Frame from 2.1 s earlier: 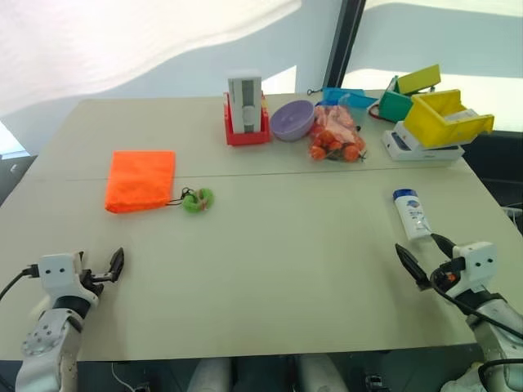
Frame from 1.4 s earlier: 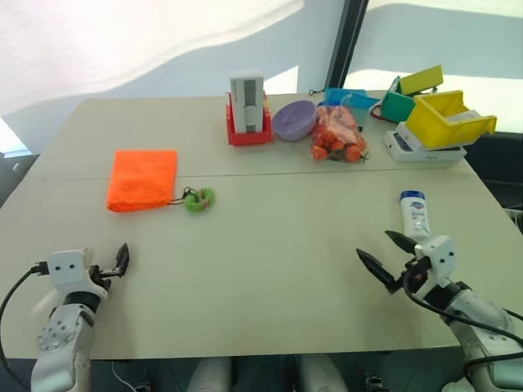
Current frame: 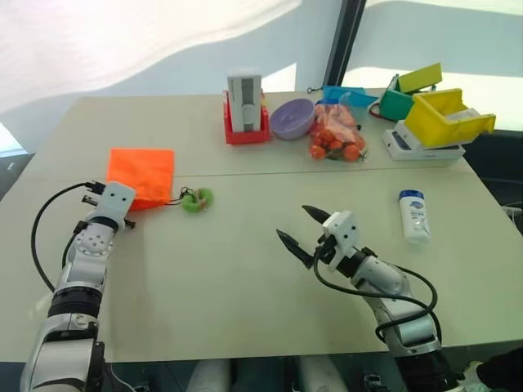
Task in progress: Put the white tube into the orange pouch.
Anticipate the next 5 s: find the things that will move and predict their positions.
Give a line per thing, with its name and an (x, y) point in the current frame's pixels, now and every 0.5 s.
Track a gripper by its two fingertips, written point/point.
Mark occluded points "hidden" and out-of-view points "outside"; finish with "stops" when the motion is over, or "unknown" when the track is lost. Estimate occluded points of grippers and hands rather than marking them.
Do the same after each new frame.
orange drawstring pouch: (140, 179) (159, 187) (186, 204) (206, 220) (204, 222) (205, 223) (206, 223) (205, 222) (208, 220) (212, 219) (216, 217)
white tube with blue cap: (415, 216) (415, 216) (415, 216) (415, 216) (405, 221) (356, 241) (307, 262) (272, 270) (250, 255) (249, 245) (233, 225)
fuzzy green ring: (198, 200) (206, 205) (225, 219) (247, 247) stops
left gripper: (105, 194)/(132, 199) (158, 200)/(164, 203) (211, 214)/(215, 218) (212, 250)/(216, 253) (212, 243)/(215, 245) (213, 241)/(216, 244) (214, 239)/(217, 242) (217, 237)/(220, 239) (223, 236)/(226, 238) (232, 234)/(235, 236) (235, 241)/(239, 244)
right gripper: (276, 229)/(302, 206) (283, 223)/(309, 201) (307, 215)/(335, 196) (369, 216)/(403, 206) (385, 229)/(419, 228) (349, 253)/(373, 243) (313, 277)/(327, 259) (282, 286)/(291, 265) (258, 269)/(268, 251) (255, 259)/(266, 242) (236, 234)/(248, 220)

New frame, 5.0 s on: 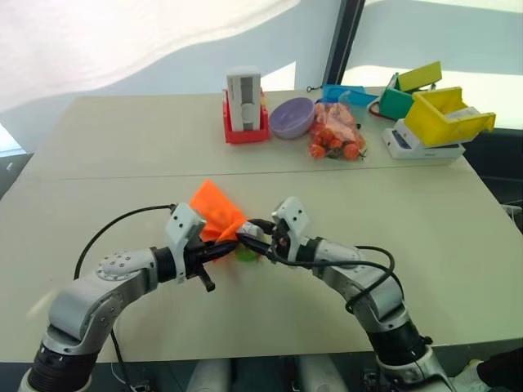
orange drawstring pouch: (216, 217) (217, 215) (212, 216) (207, 224) (206, 228) (213, 228) (220, 227) (224, 228) (224, 228) (224, 225) (223, 224)
white tube with blue cap: (233, 225) (226, 221) (218, 223) (212, 229) (208, 234) hidden hidden hidden hidden hidden hidden
fuzzy green ring: (248, 246) (247, 240) (253, 235) (255, 239) (260, 237) (290, 218) (305, 207) (299, 204) (294, 203) (308, 199) (311, 199)
left gripper: (235, 241)/(239, 244) (237, 243)/(240, 246) (226, 245)/(229, 248) (200, 251)/(203, 254) (188, 243)/(193, 248) (191, 223)/(202, 235) (208, 210)/(224, 230) (238, 204)/(253, 230) (241, 206)/(256, 232) (242, 212)/(257, 238) (242, 216)/(259, 240)
right gripper: (236, 234)/(248, 220) (231, 228)/(241, 214) (231, 233)/(244, 211) (241, 244)/(260, 216) (262, 236)/(279, 216) (294, 214)/(302, 205) (310, 202)/(312, 198) (304, 199)/(307, 195) (299, 196)/(302, 191) (311, 191)/(315, 187) (315, 191)/(318, 187)

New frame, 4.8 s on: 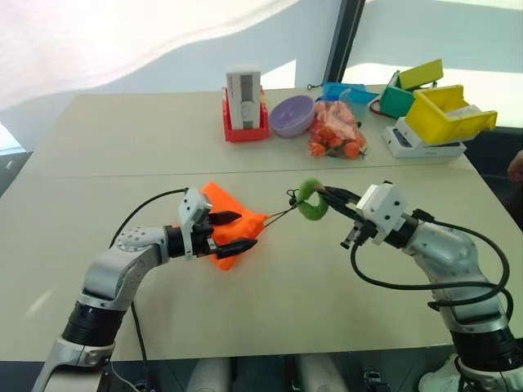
fuzzy green ring: (312, 199) (309, 199) (305, 199) (303, 197) (309, 183) (315, 171) (321, 174) (311, 182) (290, 196) (283, 199) (283, 199)
left gripper: (242, 216)/(258, 240) (243, 216)/(260, 241) (244, 216)/(261, 241) (242, 216)/(259, 242) (231, 218)/(248, 244) (222, 220)/(239, 245) (223, 220)/(241, 245) (225, 220)/(242, 244) (230, 215)/(247, 241) (251, 196)/(263, 228) (263, 193)/(274, 222)
right gripper: (316, 191)/(320, 187) (314, 191)/(317, 187) (311, 192)/(314, 188) (309, 190)/(313, 186) (316, 176)/(320, 171) (322, 164)/(326, 159) (327, 166)/(331, 161) (315, 180)/(319, 172) (293, 193)/(295, 184) (286, 195)/(288, 187) (286, 195)/(287, 187)

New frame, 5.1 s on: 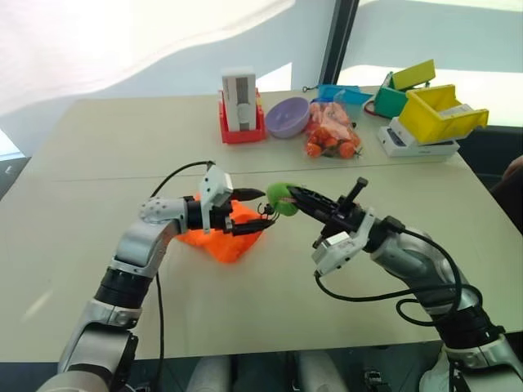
orange drawstring pouch: (219, 227) (219, 227) (221, 225) (222, 223) (225, 219) stops
fuzzy green ring: (284, 199) (283, 198) (287, 193) (291, 186) (296, 179) (295, 177) (294, 177) (294, 188) (294, 205) (303, 206) (301, 202)
left gripper: (266, 194)/(275, 221) (267, 192)/(279, 220) (264, 199)/(272, 220) (260, 207)/(264, 219) (253, 215)/(254, 220) (247, 216)/(248, 220) (244, 215)/(245, 219) (235, 212)/(244, 228) (226, 208)/(242, 232) (207, 202)/(227, 219) (190, 194)/(213, 207)
right gripper: (287, 194)/(288, 187) (287, 194)/(288, 186) (291, 188)/(293, 180) (296, 181)/(299, 173) (302, 173)/(305, 166) (301, 172)/(304, 164) (300, 171)/(303, 164) (298, 186)/(309, 163) (296, 206)/(317, 165) (318, 210)/(343, 177) (332, 209)/(362, 185)

